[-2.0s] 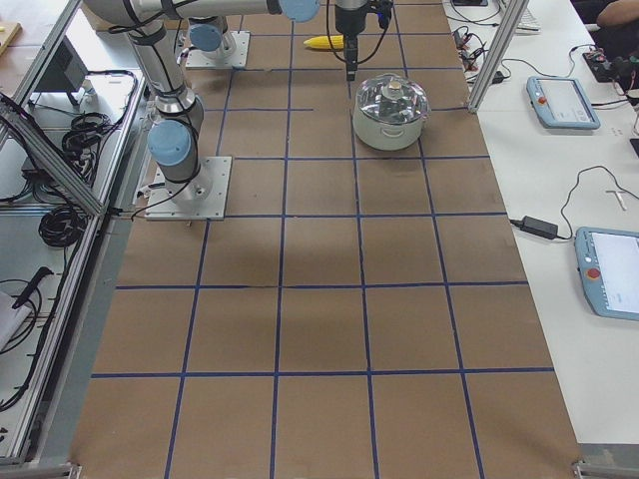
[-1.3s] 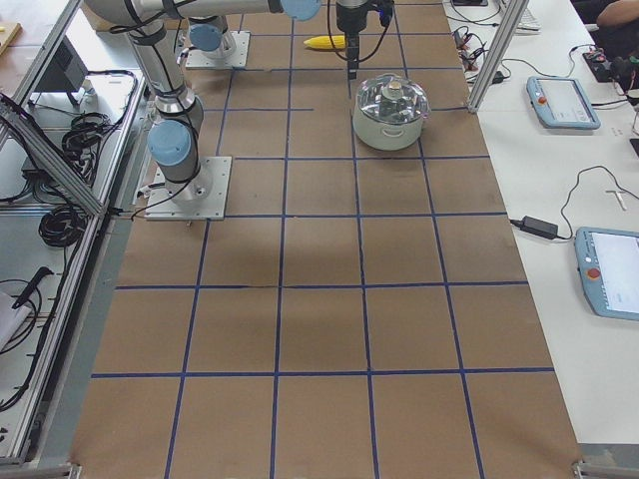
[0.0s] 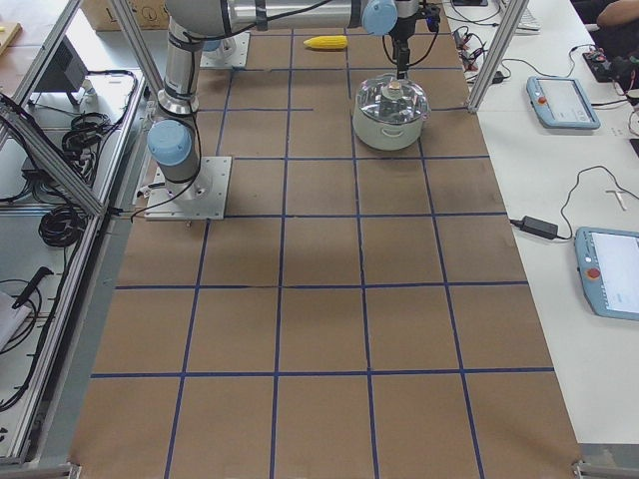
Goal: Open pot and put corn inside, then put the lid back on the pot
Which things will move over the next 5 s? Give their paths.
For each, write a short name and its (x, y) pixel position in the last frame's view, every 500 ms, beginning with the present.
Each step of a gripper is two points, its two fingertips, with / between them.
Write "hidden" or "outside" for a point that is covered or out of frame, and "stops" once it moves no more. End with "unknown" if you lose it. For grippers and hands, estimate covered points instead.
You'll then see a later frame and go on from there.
robot's left gripper: outside outside outside outside outside outside/(329, 4) (324, 10)/(326, 20) (330, 24)/(332, 34) (332, 34)/(334, 45) (332, 40)/(334, 48) (338, 37)/(339, 40)
robot's right gripper: (396, 61)/(400, 79) (398, 71)/(402, 89) (391, 81)/(393, 98) (393, 82)/(393, 100) (394, 81)/(394, 99) (393, 78)/(393, 96) (393, 82)/(394, 99) (397, 79)/(399, 97) (395, 82)/(397, 99) stops

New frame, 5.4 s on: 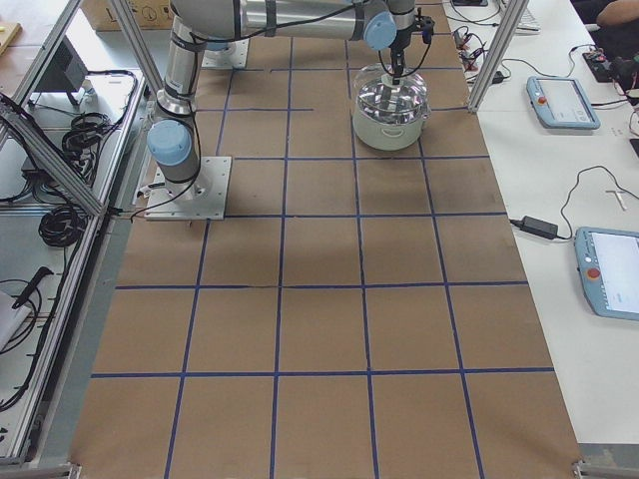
glass pot lid: (390, 88) (364, 79) (337, 70) (315, 64) (317, 69) (320, 74) (323, 75) (331, 77) (345, 82) (359, 87) (371, 90)
yellow corn cob: hidden hidden hidden (390, 61) (390, 75) (390, 89) (392, 105) (393, 116) stops
robot's left gripper: (347, 25)/(348, 29) (360, 26)/(362, 29) (379, 38)/(381, 41) (399, 63)/(401, 66) (404, 76)/(405, 80) (398, 93)/(400, 96) (398, 85)/(401, 99) (401, 65)/(405, 79) (390, 13)/(395, 27) outside outside
robot's right gripper: (395, 76)/(396, 85) (368, 47)/(369, 57) (326, 42)/(325, 53) (322, 48)/(321, 59) (325, 57)/(324, 67) (327, 61)/(326, 72) (329, 60)/(329, 71) (330, 60)/(330, 71) (331, 61)/(331, 71) (356, 69)/(356, 80) (385, 75)/(386, 85)

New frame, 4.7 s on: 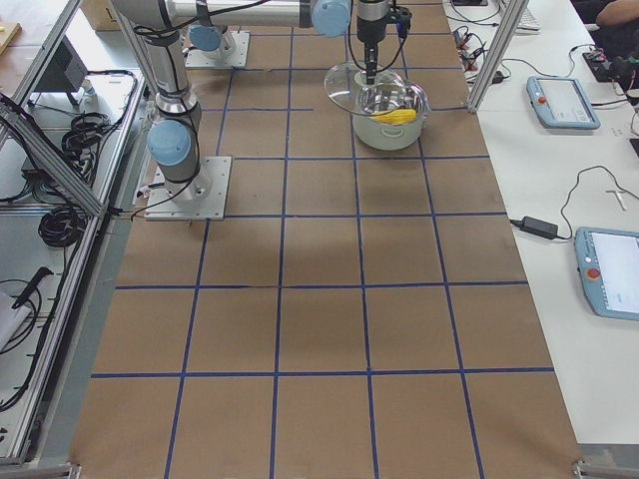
glass pot lid: (365, 89) (376, 92) (386, 94) (396, 97) stops
robot's right gripper: (370, 73)/(371, 84) (391, 75)/(392, 85) (398, 81)/(400, 91) (401, 82)/(403, 92) (403, 84)/(405, 93) (404, 86)/(405, 95) (403, 87)/(405, 97) (402, 89)/(404, 99) (402, 88)/(404, 98) stops

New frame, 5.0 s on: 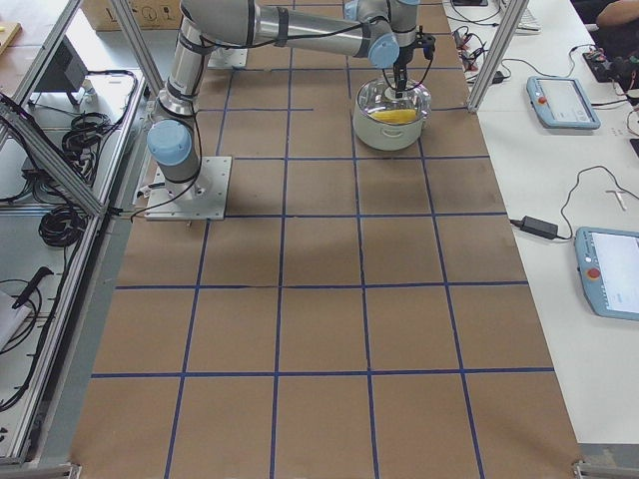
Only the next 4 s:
robot's right gripper: (398, 88)/(399, 98) (396, 88)/(397, 98) (395, 88)/(396, 97) (397, 79)/(400, 96) (400, 68)/(403, 87) (376, 44)/(377, 64) (345, 44)/(343, 65) (339, 53)/(337, 73) (339, 54)/(337, 73)

